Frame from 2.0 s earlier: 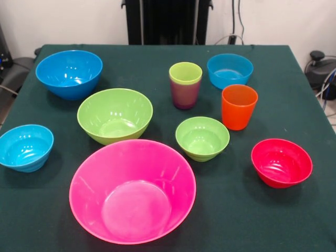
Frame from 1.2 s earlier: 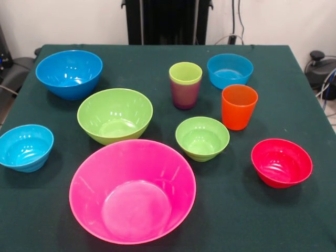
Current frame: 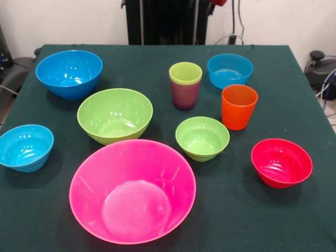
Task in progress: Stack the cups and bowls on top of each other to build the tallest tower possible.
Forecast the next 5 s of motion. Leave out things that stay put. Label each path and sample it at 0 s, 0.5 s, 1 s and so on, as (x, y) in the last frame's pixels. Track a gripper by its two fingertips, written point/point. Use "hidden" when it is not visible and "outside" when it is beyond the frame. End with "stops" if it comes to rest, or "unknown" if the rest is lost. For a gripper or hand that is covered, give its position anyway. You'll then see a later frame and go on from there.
gripper: (208, 15)/(193, 9) (197, 23)/(182, 18) (192, 38)/(178, 34) (194, 58)/(179, 55) (196, 58)/(181, 55) (196, 41)/(179, 37) (203, 3)/outside (205, 19)/(186, 15) (195, 51)/(178, 47) (185, 70)/(169, 68) (183, 59)/(166, 57)

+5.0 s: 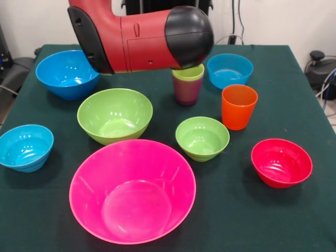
gripper: (183, 59)/(166, 57) (179, 53)/(162, 50) (175, 59)/(157, 56) (174, 82)/(155, 80) (169, 98)/(150, 96) (165, 101)/(146, 99) (155, 100)/(136, 98) (153, 102)/(134, 101) (154, 110)/(135, 109) (158, 123)/(139, 122) (161, 126)/(143, 126)

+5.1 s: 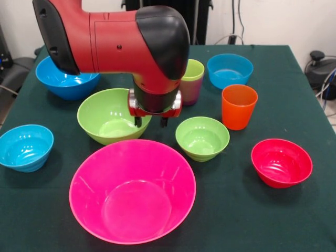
large green bowl: (115, 116) (118, 117) (117, 118) (118, 117) (119, 112) (116, 112) (117, 112) (116, 112) (112, 109) (108, 109) (108, 109)
gripper: (162, 126)/(144, 126) (164, 126)/(146, 126) (159, 128)/(141, 127) (159, 129)/(142, 129) (154, 129)/(144, 129) (148, 129)/(145, 128) (148, 129)/(145, 129) (148, 128)/(145, 128) (147, 123)/(145, 123) (142, 117)/(142, 117) (143, 114)/(143, 114)

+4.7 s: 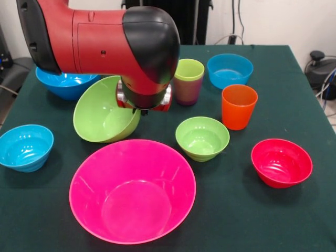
large green bowl: (107, 109) (109, 109) (106, 104) (100, 102) (106, 101) (135, 97) (152, 100) (150, 98) (140, 88) (136, 73) (143, 66)
gripper: (142, 115)/(142, 115) (144, 113)/(144, 113) (142, 108)/(142, 108) (137, 105)/(137, 105) (144, 103)/(144, 103) (174, 96)/(174, 96) (191, 98)/(191, 98) (190, 94)/(190, 94) (181, 89)/(181, 89) (176, 79)/(176, 79) (187, 75)/(187, 75)

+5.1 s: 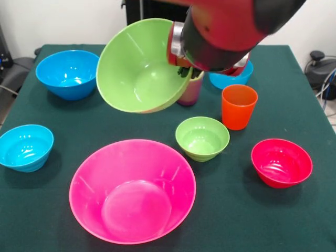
large green bowl: (145, 66) (155, 80) (166, 102) (171, 131) (167, 140) (166, 144) (176, 142) (184, 143) (182, 142) (176, 134) (174, 129)
gripper: (189, 77)/(189, 77) (204, 84)/(204, 84) (213, 106)/(213, 106) (216, 138)/(216, 138) (211, 146)/(211, 146) (210, 146)/(210, 146) (219, 144)/(219, 144) (234, 146)/(234, 146) (234, 147)/(234, 147) (225, 136)/(225, 136) (223, 133)/(223, 133)

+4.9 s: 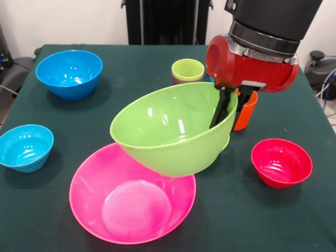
large green bowl: (175, 129) (170, 130) (181, 115) (189, 103) (174, 97) (147, 101) (127, 114) (123, 121) (123, 124) (126, 127) (133, 128)
gripper: (224, 132)/(224, 132) (215, 134)/(215, 134) (215, 125)/(215, 125) (216, 111)/(216, 111) (201, 106)/(201, 106) (175, 110)/(175, 110) (154, 124)/(154, 124) (151, 128)/(151, 128) (151, 130)/(151, 130) (153, 133)/(153, 133) (158, 132)/(158, 132)

